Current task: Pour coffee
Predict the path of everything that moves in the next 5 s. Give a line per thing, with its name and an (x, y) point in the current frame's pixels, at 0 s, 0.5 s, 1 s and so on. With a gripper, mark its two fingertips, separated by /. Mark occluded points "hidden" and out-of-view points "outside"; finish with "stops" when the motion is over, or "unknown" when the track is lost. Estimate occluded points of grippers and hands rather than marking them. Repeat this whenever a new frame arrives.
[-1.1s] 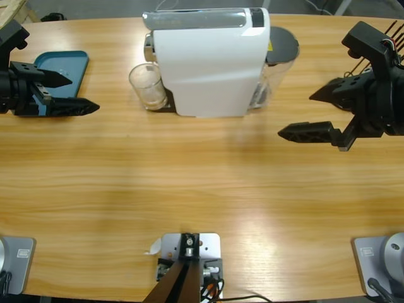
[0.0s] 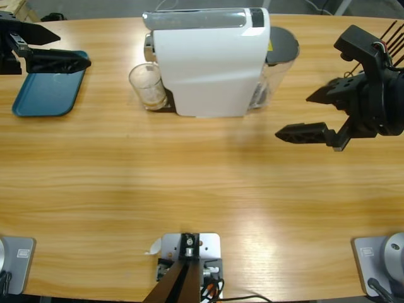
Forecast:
clear glass cup: (148, 86) (148, 86) (148, 86) (148, 86) (148, 86) (148, 86) (148, 86) (148, 86) (148, 85) (132, 77) (92, 59)
robot's left gripper: (37, 27)/(65, 52) (38, 28)/(65, 53) (43, 36)/(70, 62) (58, 68)/(74, 106) (86, 57)/(101, 91) (107, 63)/(121, 92) (130, 63)/(141, 95) (137, 61)/(148, 90) (145, 70)/(145, 70) (145, 70)/(145, 70) (78, 42)/(78, 42)
robot's right gripper: (286, 132)/(316, 97) (285, 133)/(314, 99) (282, 132)/(312, 98) (277, 133)/(306, 100) (280, 143)/(308, 110) (273, 154)/(298, 121) (271, 158)/(295, 124) (268, 161)/(291, 128) (268, 162)/(290, 129) (268, 162)/(290, 129) (263, 156)/(286, 124)

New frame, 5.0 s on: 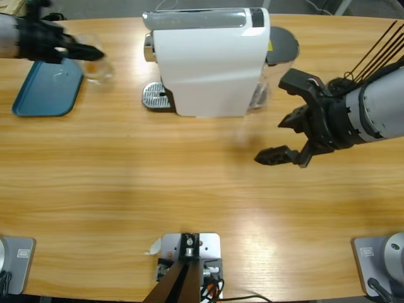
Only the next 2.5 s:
clear glass cup: (92, 59) (28, 62) (42, 71) stops
robot's left gripper: (78, 42)/(78, 42) (15, 50)/(15, 50) (31, 62)/(31, 62) (18, 60)/(47, 62) (7, 54)/(38, 58) (42, 53)/(63, 65)
robot's right gripper: (263, 156)/(286, 124) (256, 151)/(280, 119) (250, 153)/(273, 122) (250, 154)/(273, 123) (253, 154)/(276, 123) (270, 155)/(294, 121)

